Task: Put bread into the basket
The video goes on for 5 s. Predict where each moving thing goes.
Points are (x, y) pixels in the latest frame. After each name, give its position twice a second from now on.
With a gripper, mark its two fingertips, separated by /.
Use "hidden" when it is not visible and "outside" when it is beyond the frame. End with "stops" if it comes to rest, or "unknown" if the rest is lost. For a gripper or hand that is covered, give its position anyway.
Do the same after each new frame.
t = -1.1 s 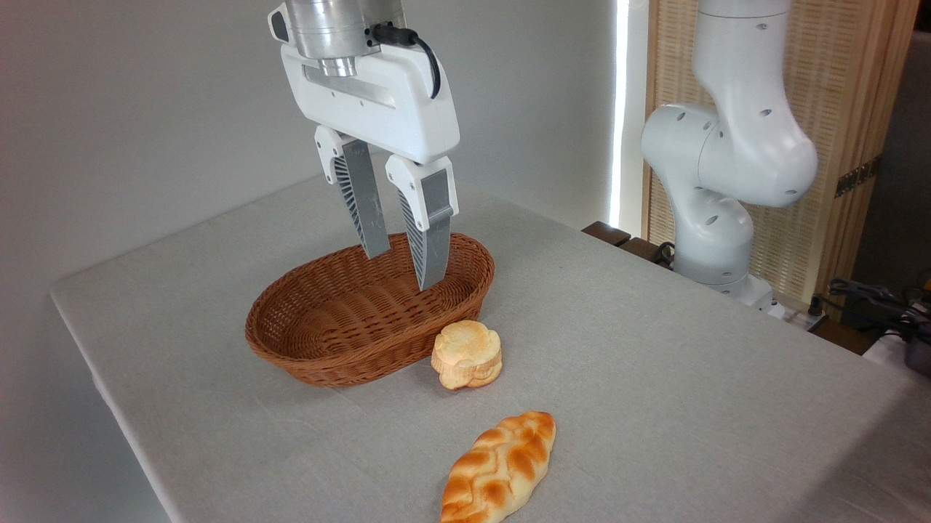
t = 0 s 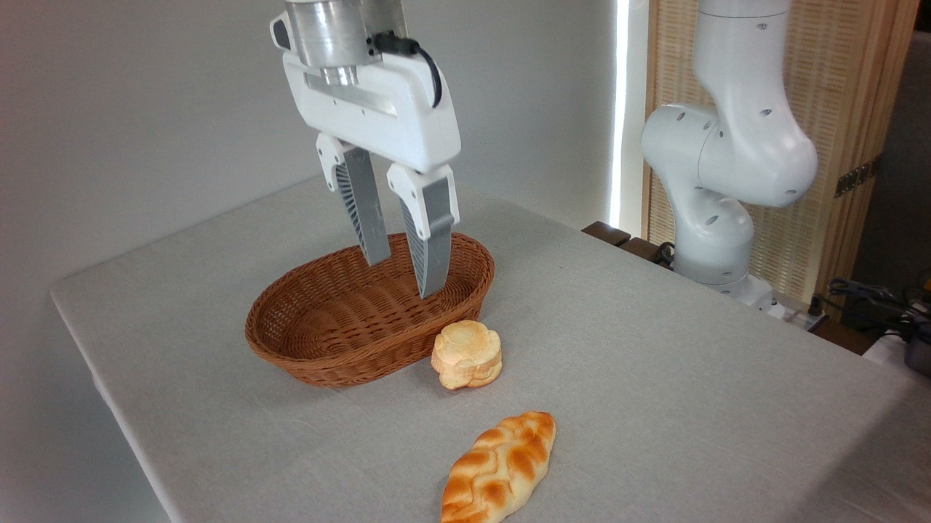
braided golden bread loaf: (498, 469) (498, 468) (500, 468) (505, 468) (498, 468) (394, 325) (343, 285) (340, 314) (353, 330) (358, 338) (360, 342)
white gripper with grey fingers: (380, 261)/(431, 295) (428, 372)/(480, 406) (463, 453)/(516, 487) (471, 465)/(519, 497) (474, 463)/(505, 488) (380, 311)/(407, 331) (332, 275)/(354, 288) (329, 305)/(351, 320) (335, 323)/(363, 343) (339, 334)/(370, 354) (335, 327)/(369, 347)

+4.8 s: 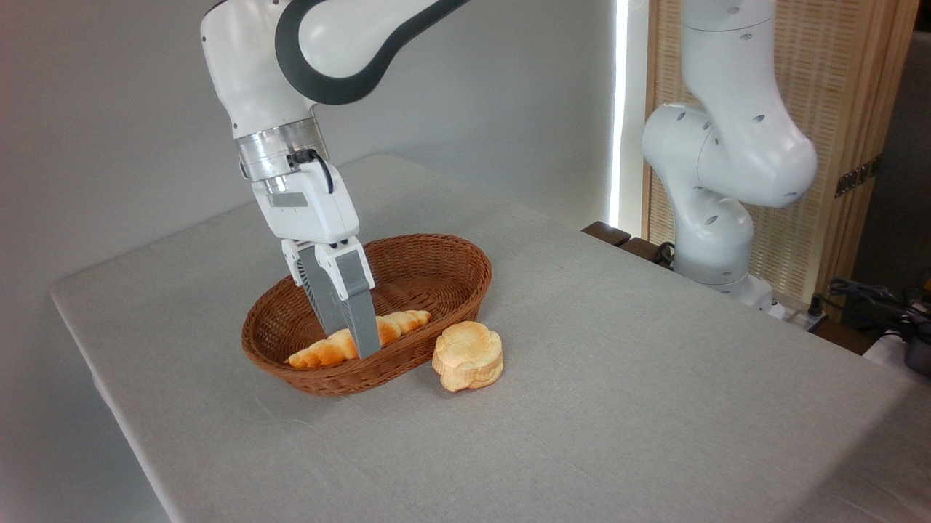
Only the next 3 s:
white gripper with grey fingers: (339, 336)/(370, 356) (330, 314)/(368, 333) (308, 292)/(355, 313) (278, 270)/(335, 296) (288, 260)/(346, 289) (325, 259)/(377, 290) (362, 257)/(409, 291)

